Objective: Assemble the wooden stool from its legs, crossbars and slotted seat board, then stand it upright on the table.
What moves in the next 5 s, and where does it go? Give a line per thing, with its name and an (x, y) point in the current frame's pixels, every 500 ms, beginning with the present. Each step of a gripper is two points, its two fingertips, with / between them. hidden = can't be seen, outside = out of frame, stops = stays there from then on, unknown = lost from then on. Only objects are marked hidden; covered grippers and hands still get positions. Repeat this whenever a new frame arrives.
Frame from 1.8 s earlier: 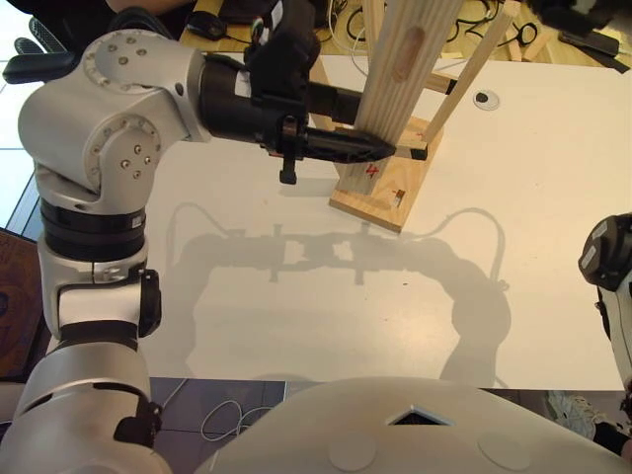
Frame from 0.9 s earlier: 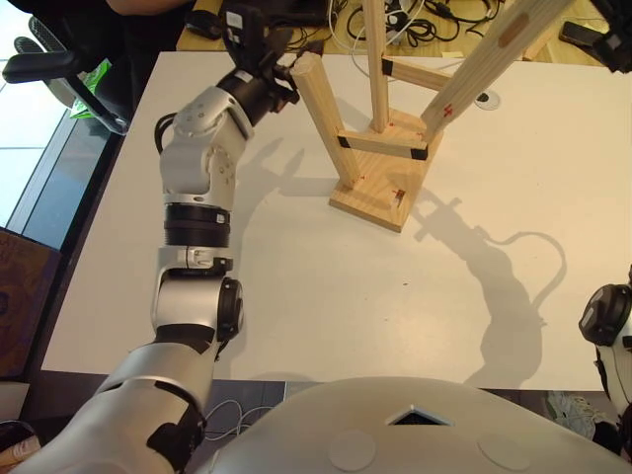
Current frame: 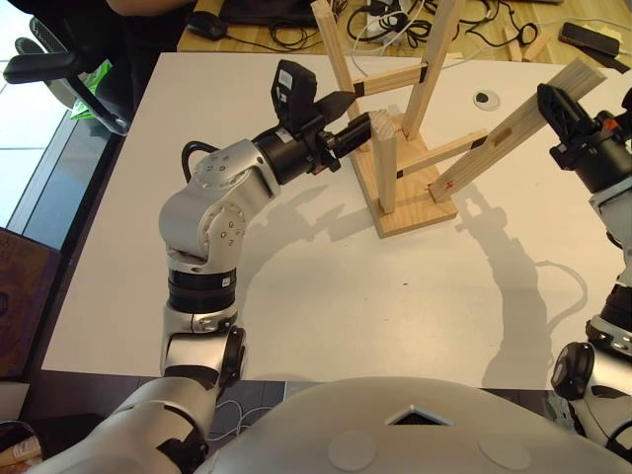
wooden stool frame: (395, 136) (391, 139) (390, 139) (388, 141) (389, 141) (387, 139) (384, 133) (384, 129) stops
wooden leg marked 4: (512, 134) (500, 135) (488, 133) (483, 131) (484, 131) (481, 128) (473, 120) (473, 113) (473, 106) stops
left gripper: (378, 118)/(357, 94) (347, 48)/(315, 35) (354, 16)/(319, 6) (359, 15)/(324, 5) (363, 15)/(328, 4) (362, 11)/(328, 2) (364, 10)/(328, 0) (370, 9)/(333, 0) (375, 8)/(337, 0) (377, 10)/(340, 1) (374, 17)/(337, 7)
right gripper: (539, 85)/(565, 89) (512, 90)/(539, 92) (493, 93)/(519, 93) (475, 103)/(498, 92) (464, 121)/(481, 97) (483, 80)/(515, 74) (458, 112)/(489, 97) (460, 107)/(492, 95) (465, 104)/(497, 94) (479, 105)/(507, 98) (488, 107)/(513, 101)

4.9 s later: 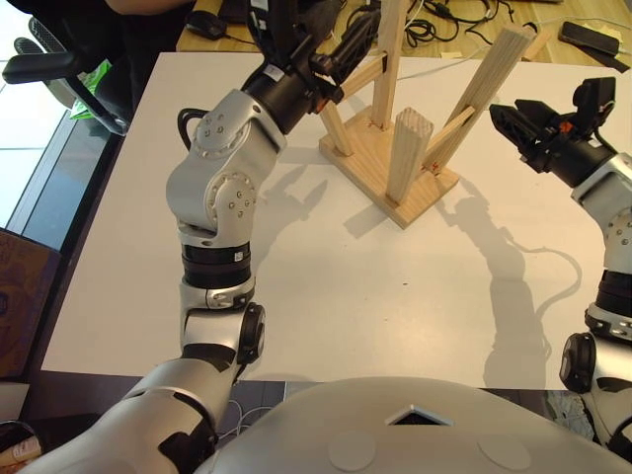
wooden stool frame: (387, 125) (383, 130) (379, 135) (375, 140) (372, 140) (371, 140) (370, 140) (370, 140) (373, 147) (378, 150) (381, 152)
wooden leg marked 4: (476, 105) (470, 113) (464, 122) (458, 130) (455, 129) (454, 128) (453, 128) (453, 129) (456, 137) (461, 142) (465, 145)
left gripper: (379, 11)/(342, 2) (351, 39)/(317, 25) (323, 67)/(292, 47) (294, 96)/(268, 70) (344, 157)/(325, 122) (368, 181)/(351, 144) (375, 179)/(355, 143) (377, 166)/(355, 138) (381, 178)/(359, 150) stops
right gripper: (490, 107)/(515, 101) (479, 109)/(504, 103) (468, 111)/(492, 106) (457, 114)/(481, 109) (454, 114)/(477, 108) (451, 113)/(475, 108) (450, 113)/(475, 108) (450, 114)/(475, 109) (452, 120)/(478, 116) (460, 128)/(485, 124) (465, 131)/(488, 129)

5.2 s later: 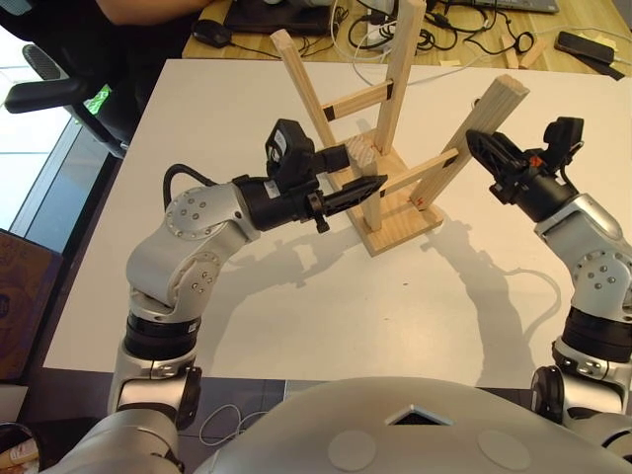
wooden stool frame: (382, 152) (382, 151) (383, 149) (384, 148) (385, 145) (387, 139) (386, 140) (389, 139) (392, 138) stops
wooden leg marked 4: (467, 145) (467, 146) (465, 143) (465, 142) (465, 137) (467, 131) (466, 131) (469, 124) (466, 101) (465, 87) (465, 87)
left gripper: (387, 178)/(365, 150) (388, 177)/(366, 149) (391, 174)/(368, 146) (393, 171)/(370, 144) (395, 166)/(372, 140) (396, 160)/(372, 135) (404, 161)/(372, 129) (434, 157)/(385, 114) (512, 125)/(456, 85) (559, 106)/(499, 67) outside
right gripper: (467, 131)/(490, 130) (462, 139)/(487, 134) (450, 144)/(486, 127) (445, 145)/(491, 116) (438, 139)/(483, 114) (453, 93)/(499, 76) (463, 82)/(513, 68) (523, 0)/(578, 0) outside outside outside

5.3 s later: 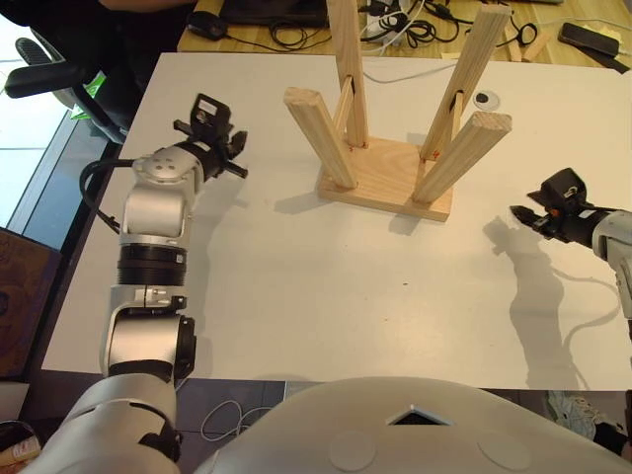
wooden stool frame: (394, 137) (394, 137) (395, 137) (396, 137) (400, 141) (402, 146) (404, 151) (405, 153) (406, 150) (407, 143) (407, 135)
wooden leg marked 4: (465, 87) (465, 87) (464, 86) (464, 85) (467, 87) (468, 89) (467, 94) (464, 100) (459, 103) (455, 107) (451, 114)
left gripper: (247, 132)/(238, 132) (302, 174)/(296, 170) (318, 190)/(313, 184) (321, 195)/(317, 189) (324, 201)/(322, 196) (327, 206)/(325, 201) (327, 212)/(324, 208) (325, 216)/(322, 212) (321, 210)/(318, 206) (317, 201)/(314, 197) (312, 188)/(310, 184)
right gripper: (510, 207)/(519, 206) (481, 211)/(487, 206) (462, 209)/(467, 204) (454, 208)/(458, 203) (457, 210)/(460, 205) (461, 215)/(464, 210) (464, 223)/(467, 218) (470, 227)/(473, 222) (474, 225)/(477, 220) (476, 219)/(479, 214) (477, 212)/(480, 207)

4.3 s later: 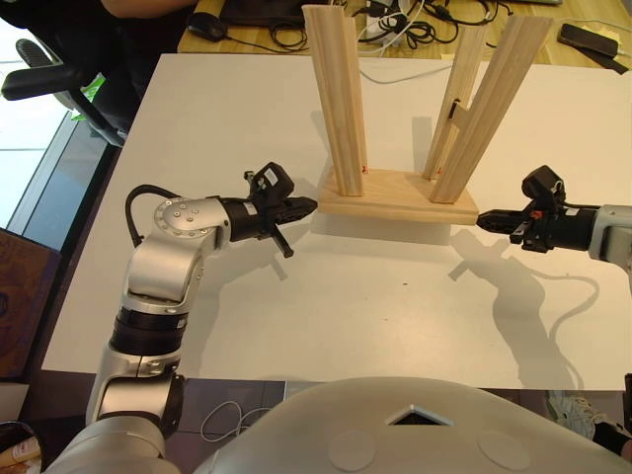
wooden stool frame: (407, 146) (407, 139) (407, 131) (419, 141) (434, 155) (440, 160) stops
wooden leg marked 4: (456, 104) (452, 111) (448, 119) (453, 137) (461, 158) (464, 165) stops
left gripper: (319, 205)/(316, 201) (314, 193)/(312, 189) (309, 181)/(307, 177) (313, 184)/(310, 179) (319, 190)/(316, 184) (335, 207)/(331, 203) (353, 228)/(349, 224) (360, 233)/(356, 229) (361, 231)/(357, 226) stops
right gripper: (476, 221)/(479, 216) (477, 215)/(480, 210) (478, 209)/(481, 204) (485, 215)/(488, 210) (494, 225)/(498, 220) (520, 221)/(524, 217) (518, 216)/(522, 212) (505, 217)/(508, 213) (501, 221)/(505, 217) (498, 224)/(502, 220) (495, 226)/(499, 221)

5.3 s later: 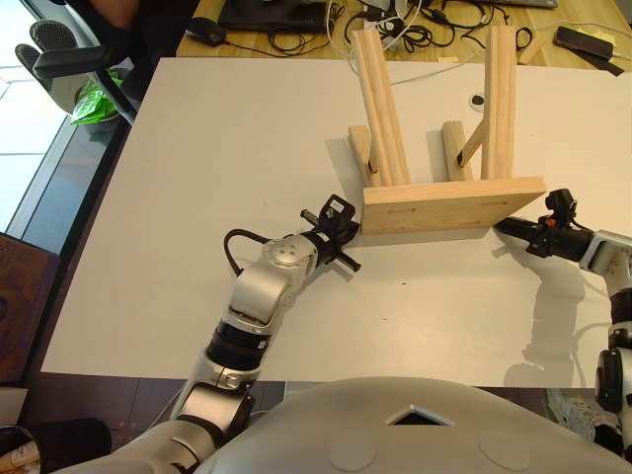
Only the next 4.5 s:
wooden stool frame: (436, 164) (429, 170) (422, 164) (416, 147) (419, 128) (419, 111) (417, 89) (412, 96) (408, 104) (403, 112)
wooden leg marked 4: (462, 170) (457, 177) (453, 181) (454, 171) (455, 161) (454, 149) (455, 129) (454, 142) (453, 155) (452, 168)
left gripper: (361, 228)/(357, 223) (351, 229)/(348, 225) (335, 219)/(331, 214) (327, 208)/(324, 203) (319, 185)/(316, 180) (310, 162)/(307, 157) (300, 126)/(298, 120) (296, 121)/(289, 117) (292, 116)/(280, 113) (288, 111)/(272, 110)
right gripper: (494, 227)/(498, 222) (487, 237)/(491, 232) (482, 241)/(486, 236) (484, 227)/(488, 221) (487, 213)/(491, 207) (492, 193)/(495, 187) (503, 161)/(506, 154) (504, 152)/(510, 147) (505, 144)/(515, 140) (506, 135)/(519, 132)

